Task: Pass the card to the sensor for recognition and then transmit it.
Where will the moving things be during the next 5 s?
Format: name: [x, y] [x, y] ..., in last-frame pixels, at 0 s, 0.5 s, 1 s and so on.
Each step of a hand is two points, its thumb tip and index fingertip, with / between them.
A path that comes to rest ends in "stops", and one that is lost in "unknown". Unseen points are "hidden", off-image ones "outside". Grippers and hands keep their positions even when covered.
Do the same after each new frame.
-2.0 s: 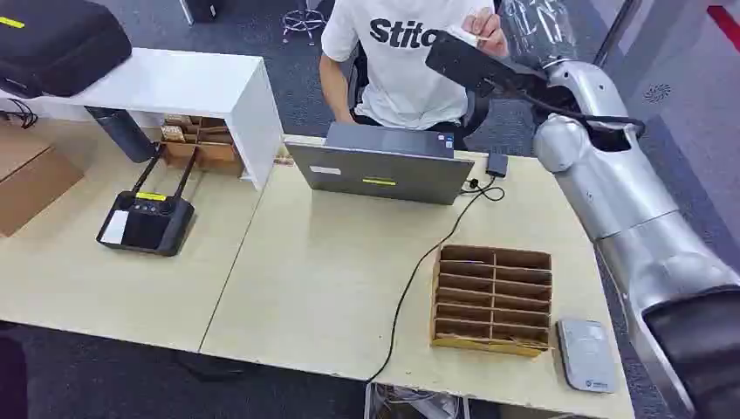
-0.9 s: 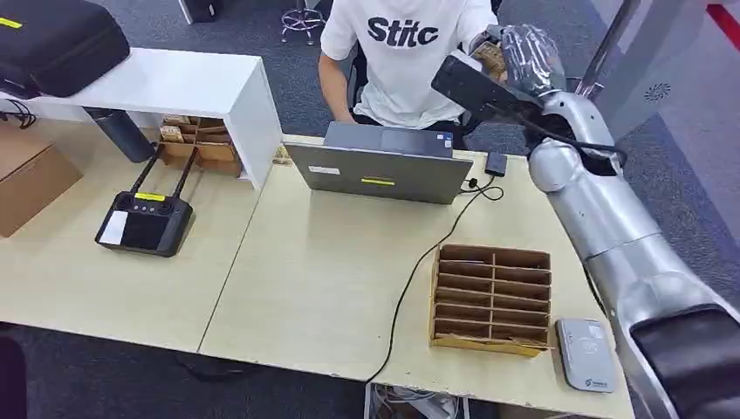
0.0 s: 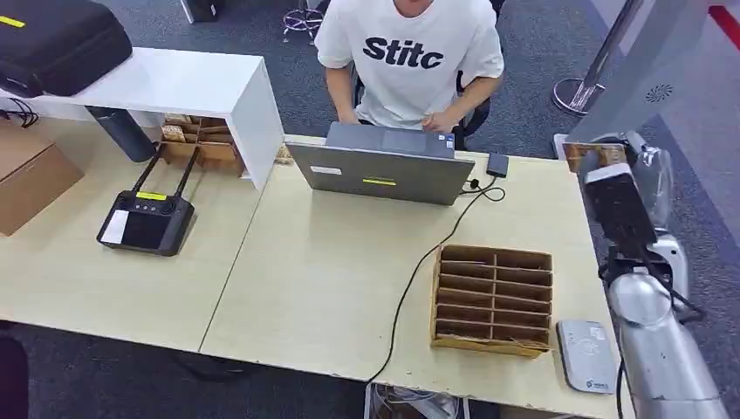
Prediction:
orange printed card: [595, 157] [643, 205] [679, 267] [657, 315] [609, 338] [609, 336] [609, 334] [608, 332] [606, 332] [610, 317] [552, 185]
right robot hand: [591, 156]/[604, 139] [636, 205]/[651, 189] [672, 265]/[683, 250] [650, 313]/[659, 296] [608, 336]/[608, 316] [604, 336]/[606, 315] [600, 336]/[604, 314] [595, 336]/[602, 313] [594, 334]/[601, 313] [600, 319]/[606, 299] [541, 185]/[547, 167]
human hand: [425, 119]/[424, 130] [424, 130]/[423, 140] [423, 130]/[421, 141] [430, 130]/[427, 141] [431, 130]/[428, 141] [432, 130]/[428, 141] [432, 130]/[429, 141] [432, 130]/[429, 141] [432, 130]/[429, 141] [432, 130]/[429, 141] [443, 66]/[439, 75]

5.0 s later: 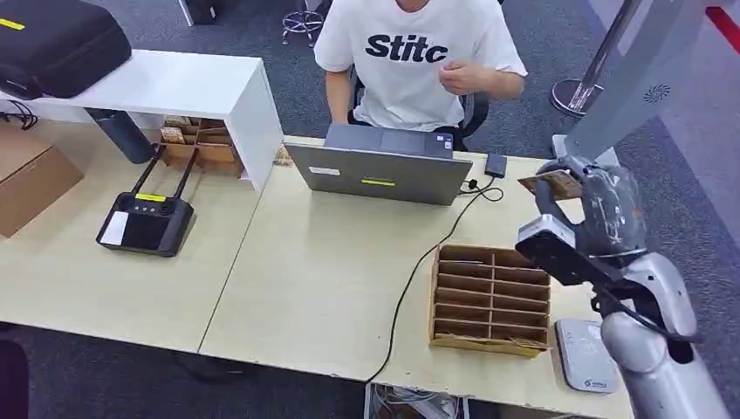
orange printed card: [552, 185] [479, 80] [467, 88] [436, 100] [327, 133] [283, 151] stops
right robot hand: [541, 185]/[547, 167] [462, 85]/[469, 57] [453, 94]/[452, 70] [447, 104]/[444, 71] [452, 115]/[473, 30] [466, 162]/[499, 55] [505, 215]/[528, 128] [532, 259]/[548, 182] [534, 274]/[549, 200] [528, 289]/[542, 218] [537, 281]/[538, 241]
human hand: [443, 66]/[439, 75] [473, 85]/[472, 97] [461, 87]/[459, 100] [431, 95]/[428, 106] [332, 123]/[325, 129] [287, 142]/[279, 145] [284, 148]/[275, 155] [352, 91]/[350, 101] [405, 113]/[404, 122] [413, 121]/[415, 131] [415, 123]/[417, 133]

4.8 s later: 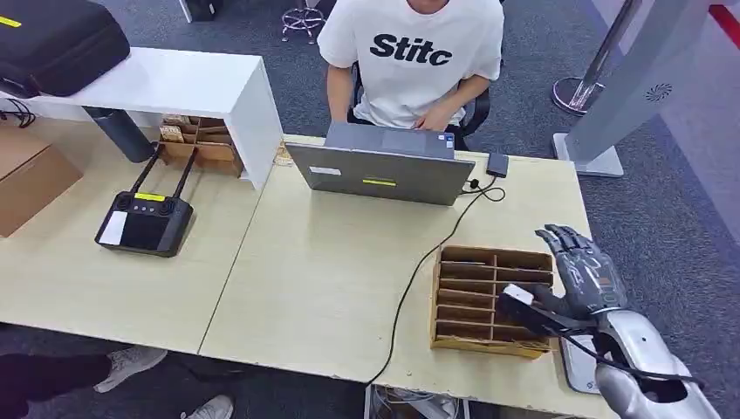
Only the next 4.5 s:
orange printed card: hidden [533, 271] [535, 273] [537, 212] [538, 151] [539, 115] hidden [321, 110] [301, 135] [286, 154]
right robot hand: [532, 288]/[536, 231] [543, 270]/[540, 256] [543, 266]/[538, 255] [546, 207]/[541, 194] [549, 149]/[545, 134] [532, 112]/[530, 91] [487, 107]/[487, 77] [452, 106]/[471, 43] [509, 157]/[562, 88] [554, 193]/[626, 131]
human hand: [415, 123]/[417, 133] [414, 123]/[416, 133] [414, 123]/[416, 133] [441, 111]/[452, 130] [468, 100]/[487, 127] [476, 95]/[492, 125] [454, 102]/[450, 126] [365, 103]/[358, 117] [305, 127]/[297, 139] [288, 146]/[277, 159]

